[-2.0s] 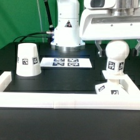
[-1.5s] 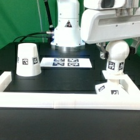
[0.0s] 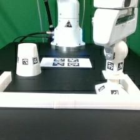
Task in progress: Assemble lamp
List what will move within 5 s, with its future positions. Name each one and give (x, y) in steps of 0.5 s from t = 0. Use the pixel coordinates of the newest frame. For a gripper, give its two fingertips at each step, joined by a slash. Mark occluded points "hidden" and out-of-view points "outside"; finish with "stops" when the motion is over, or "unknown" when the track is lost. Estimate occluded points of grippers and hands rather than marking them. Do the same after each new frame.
white lamp bulb: (115, 57) (115, 57) (115, 57) (116, 57) (117, 57) (116, 57) (116, 58) (117, 58) (119, 58) (118, 58) (118, 58)
gripper: (111, 58)/(119, 53) (105, 57)/(124, 55) (104, 56)/(126, 56) (105, 54)/(127, 57) (110, 54)/(125, 59) (110, 53)/(128, 60) (108, 54)/(133, 58) (106, 56)/(133, 56) (107, 58)/(130, 55) (103, 61)/(120, 55) (109, 61)/(120, 55)

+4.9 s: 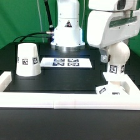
gripper: (107, 61)/(120, 55) (113, 61)/(123, 55) (114, 60)/(123, 55) (109, 59)/(126, 56) (107, 58)/(129, 57) (107, 57)/(130, 58) (108, 57)/(128, 60) (112, 56)/(125, 61) (114, 56)/(123, 61) (110, 57)/(129, 61) (108, 58)/(133, 60)

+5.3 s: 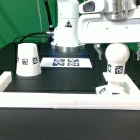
white lamp bulb: (117, 60) (117, 60) (117, 60) (117, 59) (116, 59) (114, 58) stops
white lamp base: (113, 86) (113, 86) (113, 86) (113, 86) (113, 86) (110, 84) stops
gripper: (105, 59)/(133, 59) (104, 60)/(131, 58) (107, 60)/(128, 56) (109, 60)/(126, 57) (106, 59)/(128, 57) (102, 57)/(126, 58) (101, 54)/(128, 55) (90, 36)/(118, 36) (81, 31)/(108, 31) (71, 33)/(96, 34) (47, 34)/(68, 35)

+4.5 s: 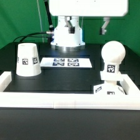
white lamp shade: (28, 60) (28, 60) (28, 60) (28, 60) (28, 60) (28, 60) (28, 60) (28, 60) (33, 57) (37, 53) (43, 49)
gripper: (71, 33)/(96, 34) (47, 34)/(68, 35) (48, 35)/(70, 35) (43, 40)/(63, 42) (41, 42)/(60, 43) (31, 42)/(51, 42) (28, 47)/(48, 47) (29, 48)/(46, 49) (36, 48)/(39, 48) (37, 48)/(38, 48) (52, 35)/(53, 35)

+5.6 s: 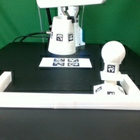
white lamp shade: (63, 36) (63, 35) (80, 28) (96, 20) (108, 18) (114, 27) (115, 42) (114, 50) (112, 61) stops
gripper: (71, 22)/(73, 22) (72, 22)/(74, 22) (98, 4)/(100, 4) outside outside (128, 9)/(130, 9) (129, 25)/(131, 25) (128, 33)/(130, 33) (118, 32)/(139, 32) (114, 20)/outside (119, 18)/outside

